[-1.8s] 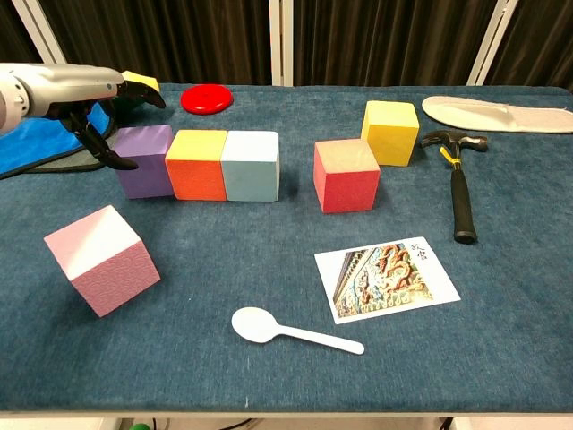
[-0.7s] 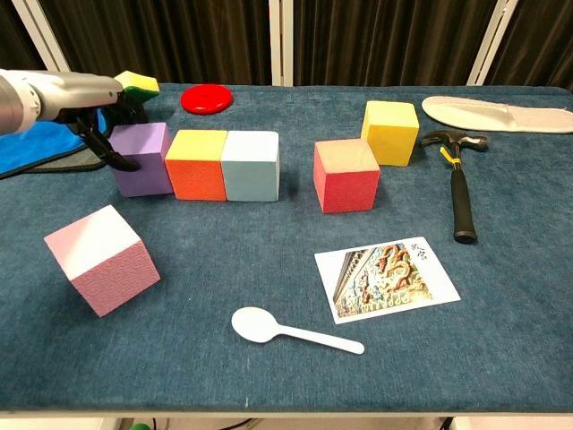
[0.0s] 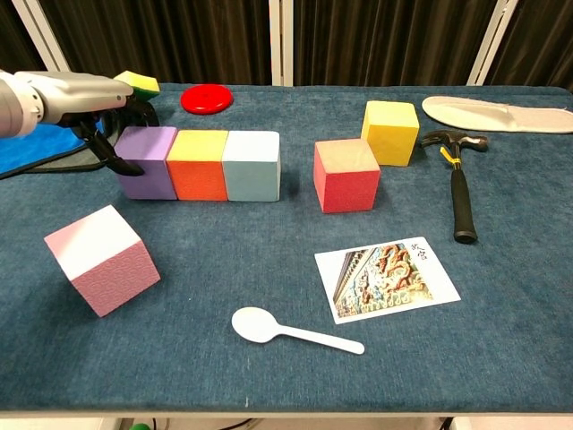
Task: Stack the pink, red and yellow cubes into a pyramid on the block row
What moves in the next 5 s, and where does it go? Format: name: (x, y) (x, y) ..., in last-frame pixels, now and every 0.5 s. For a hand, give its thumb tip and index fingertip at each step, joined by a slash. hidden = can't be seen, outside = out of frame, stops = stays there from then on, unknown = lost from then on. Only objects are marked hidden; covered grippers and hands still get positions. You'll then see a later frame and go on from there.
left robot hand: (142, 172)/(157, 129) (146, 172)/(159, 130) (149, 173)/(163, 129) (148, 174)/(167, 126) (120, 167)/(145, 114) (95, 159)/(125, 103) (119, 163)/(153, 108) (113, 156)/(148, 100) (75, 150)/(116, 87) (37, 199)/(119, 131) (22, 253)/(133, 183)

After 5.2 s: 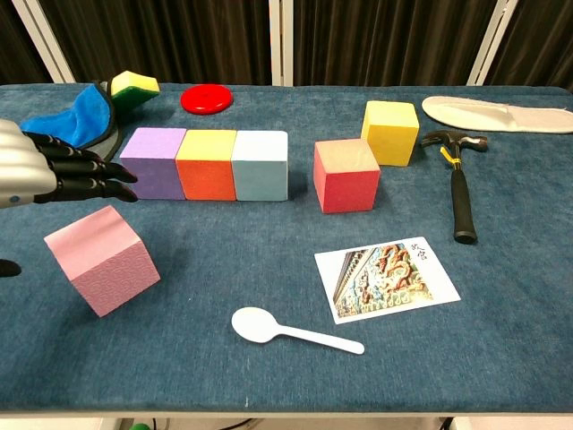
pink cube: (103, 260) (103, 260) (98, 175) (156, 92) (171, 98) (170, 106) (174, 108) (171, 113) (169, 112) (168, 116) (171, 117)
left robot hand: (20, 270)/(136, 199) (47, 293)/(149, 229) (72, 198)/(124, 131) (147, 110)/(167, 51) (175, 109)/(178, 61) (173, 117)/(182, 68) (175, 122)/(190, 70) (172, 126)/(187, 75) (169, 125)/(186, 74) (167, 129)/(187, 76) (167, 130)/(189, 74)

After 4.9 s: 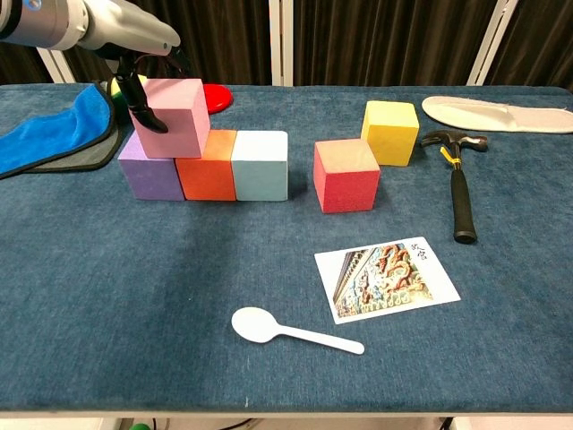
left robot hand: (167, 130)/(188, 75) (167, 130)/(192, 71) (176, 122)/(201, 56) (179, 122)/(198, 62) (181, 124)/(197, 65) (178, 129)/(201, 72) (149, 110)/(188, 56) (73, 137)/(107, 77) (114, 165)/(137, 108) (131, 168)/(158, 112) (93, 143)/(118, 83)

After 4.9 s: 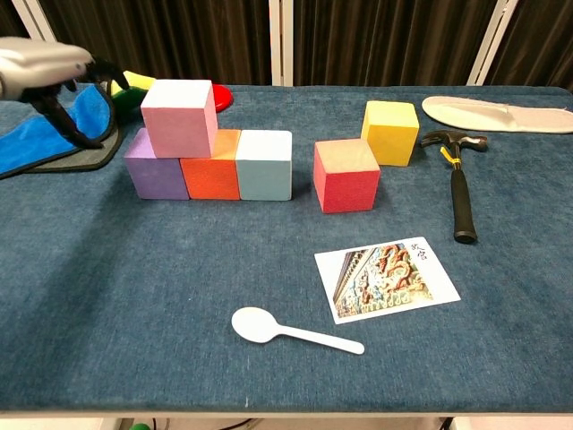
red cube: (346, 176) (346, 176) (346, 176) (346, 174) (353, 104) (287, 88) (253, 102) (242, 110) (237, 116) stops
left robot hand: (102, 146)/(126, 88) (58, 133)/(87, 65) (56, 142)/(84, 77) (49, 143)/(81, 79) (24, 148)/(63, 77) (19, 155)/(59, 80) (18, 160)/(57, 85) (16, 164)/(55, 88) (15, 168)/(54, 92) stops
right robot hand: outside (475, 172)/(408, 82) (387, 185)/(340, 125) (372, 187)/(339, 138) (376, 119)/(348, 67) (310, 101)/(287, 50) (273, 114)/(255, 63) (260, 122)/(244, 71) (255, 127)/(239, 75) (254, 132)/(237, 77) (254, 133)/(235, 77)

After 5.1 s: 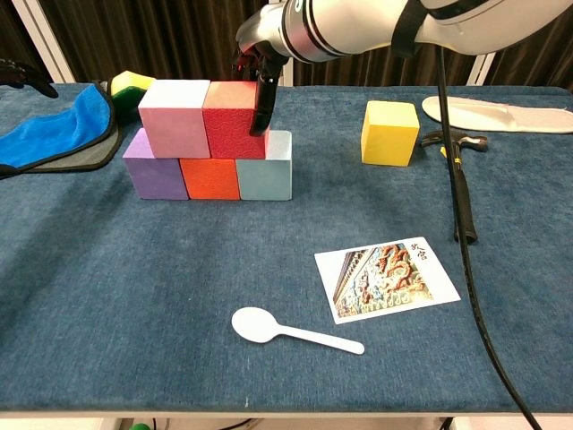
yellow cube: (389, 133) (389, 133) (389, 133) (389, 133) (389, 133) (389, 133) (389, 133) (389, 133) (389, 133) (386, 115) (347, 57)
left robot hand: (18, 170)/(57, 96) (20, 168)/(59, 93) (21, 167)/(59, 91) (13, 169)/(53, 93) (14, 169)/(53, 94) (11, 171)/(50, 97) (11, 176)/(49, 101) (19, 179)/(58, 105) (16, 182)/(53, 109) (4, 185)/(34, 110) (0, 185)/(23, 109)
right robot hand: (254, 133)/(235, 77) (269, 126)/(243, 61) (298, 122)/(270, 61) (273, 127)/(251, 68) (270, 126)/(248, 66) (269, 125)/(244, 64) (295, 116)/(266, 56) (382, 120)/(353, 61) (419, 130)/(394, 80) (406, 124)/(386, 80) (370, 60)/(351, 30)

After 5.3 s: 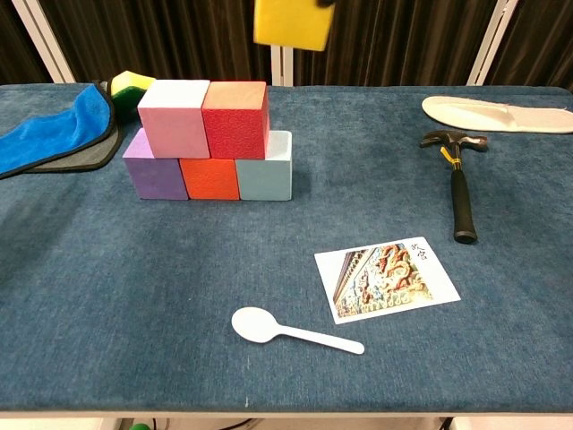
yellow cube: (294, 11) (220, 32) (199, 47) (198, 54) (201, 58) (201, 60) stops
right robot hand: (321, 4)/(303, 0) (244, 35)/(231, 0) (220, 54)/(209, 6) (216, 62)/(206, 11) (219, 64)/(209, 14) (219, 67)/(208, 16) (218, 70)/(208, 18) (220, 68)/(209, 17) (220, 64)/(209, 16) (218, 66)/(207, 16) (217, 68)/(207, 17)

